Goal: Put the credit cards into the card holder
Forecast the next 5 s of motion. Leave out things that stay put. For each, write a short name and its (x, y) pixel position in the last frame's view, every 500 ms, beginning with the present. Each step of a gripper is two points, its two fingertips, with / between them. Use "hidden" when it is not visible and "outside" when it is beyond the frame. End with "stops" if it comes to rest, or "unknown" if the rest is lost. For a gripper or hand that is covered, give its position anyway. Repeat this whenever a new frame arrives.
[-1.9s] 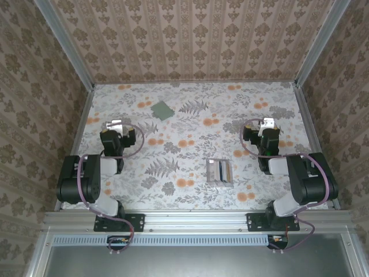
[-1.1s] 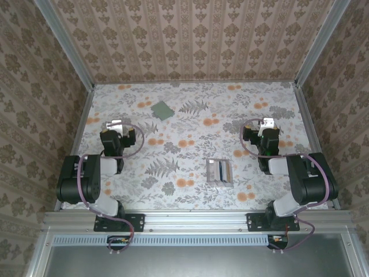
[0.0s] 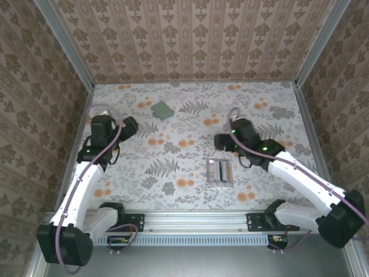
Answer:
green card holder: (163, 111) (163, 111) (163, 111) (163, 111) (163, 111) (163, 111) (163, 111) (163, 111) (168, 109) (173, 120) (177, 132)
clear tray with credit cards: (220, 173) (220, 173) (220, 173) (220, 172) (220, 167) (220, 146) (220, 137) (220, 134) (220, 134) hidden (220, 134)
robot's left gripper: (114, 133)/(132, 122) (136, 138)/(156, 133) (135, 141)/(155, 135) (135, 142)/(155, 137) (131, 144)/(151, 138) (133, 148)/(153, 141) (145, 126)/(159, 120) (148, 118)/(159, 111) (160, 112)/(162, 111) (164, 118)/(164, 118) (168, 134)/(168, 134)
robot's right gripper: (218, 139)/(236, 138) (201, 173)/(212, 171) (202, 173)/(208, 172) (205, 173)/(211, 172) (209, 169)/(209, 169) (209, 140)/(209, 140) (203, 133)/(214, 132) (217, 133)/(231, 132) (216, 133)/(230, 132) (206, 134)/(220, 132) (176, 161)/(185, 145)

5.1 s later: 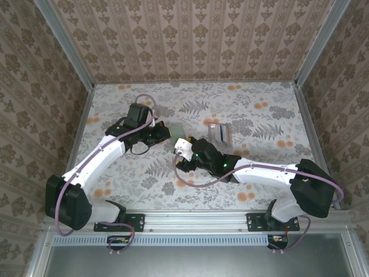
green card holder: (178, 134) (180, 129) (183, 123) (179, 120) (175, 117) (175, 121) (177, 128) (179, 135) (179, 137) (181, 143) (188, 157)
robot's left gripper: (170, 135)/(170, 135) (167, 140)/(173, 137) (151, 133)/(163, 129) (161, 124)/(169, 125) (168, 116)/(169, 116) (163, 123)/(164, 123) (170, 132)/(171, 132) (174, 134)/(175, 134) (175, 134)/(176, 134) (174, 141)/(175, 141) (180, 159)/(187, 155)
robot's right gripper: (176, 159)/(185, 143) (178, 146)/(179, 144) (184, 133)/(185, 132) (181, 124)/(181, 123) (179, 122)/(179, 123) (181, 125)/(188, 124) (175, 137)/(182, 137) (176, 138)/(183, 138) (183, 136)/(184, 136) (195, 143)/(195, 143) (198, 153)/(198, 153)

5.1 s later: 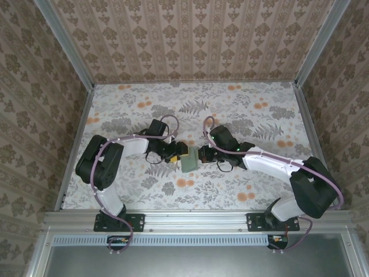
green card holder: (189, 159) (187, 159) (184, 159) (186, 159) (189, 158) (191, 158) (193, 158) (197, 158) (203, 159) (205, 158) (201, 158)
robot's left gripper: (180, 159)/(188, 154) (181, 153)/(191, 147) (178, 151)/(184, 147) (177, 153)/(185, 147) (176, 154)/(184, 148) (175, 153)/(183, 146) (172, 154)/(180, 148) (179, 158)/(182, 157) (179, 157)/(185, 154) (185, 155)/(192, 151) (185, 156)/(191, 153)
robot's right gripper: (199, 154)/(199, 154) (193, 151)/(193, 151) (194, 150)/(194, 150) (194, 149)/(195, 149) (195, 148)/(195, 148) (202, 149)/(202, 149) (216, 155)/(217, 155) (222, 162)/(222, 162) (222, 163)/(222, 163) (216, 156)/(217, 156) (209, 154)/(209, 155)

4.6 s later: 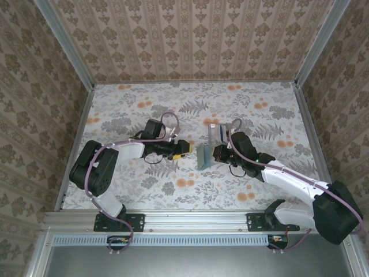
green card holder: (205, 157) (200, 158) (197, 158) (195, 158) (193, 158) (193, 159) (194, 160) (193, 160) (190, 160) stops
robot's left gripper: (184, 155)/(192, 151) (184, 157)/(191, 153) (183, 154)/(192, 149) (182, 156)/(191, 152) (184, 154)/(192, 150) (186, 154)/(186, 154) stops
robot's right gripper: (214, 152)/(214, 152) (209, 155)/(209, 155) (205, 151)/(205, 151) (202, 153)/(203, 153) (199, 151)/(199, 152) (204, 156)/(209, 157) (208, 163)/(215, 165) (202, 160)/(208, 163) (190, 160)/(201, 163) (184, 162)/(194, 165) (186, 163)/(194, 165)

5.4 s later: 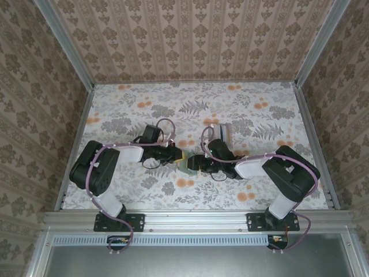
robot's right gripper: (187, 164)/(195, 166) (185, 164)/(193, 166) (185, 165)/(191, 166) (179, 167)/(189, 166) (183, 166)/(191, 166) (187, 166)/(193, 166) (188, 166)/(192, 167) (188, 167)/(193, 168) (188, 167)/(194, 168) (188, 167)/(194, 168) (194, 163)/(200, 165)

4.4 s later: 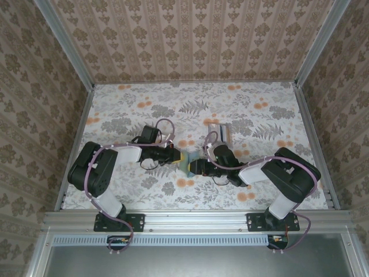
robot's right gripper: (188, 167)/(193, 168) (193, 163)/(199, 165) (197, 162)/(202, 164) (198, 162)/(202, 163) (198, 162)/(202, 163) (198, 166)/(202, 167) (199, 165)/(202, 166) (200, 166)/(202, 167) (200, 166)/(202, 166) (197, 165)/(198, 166) (196, 166)/(197, 166)

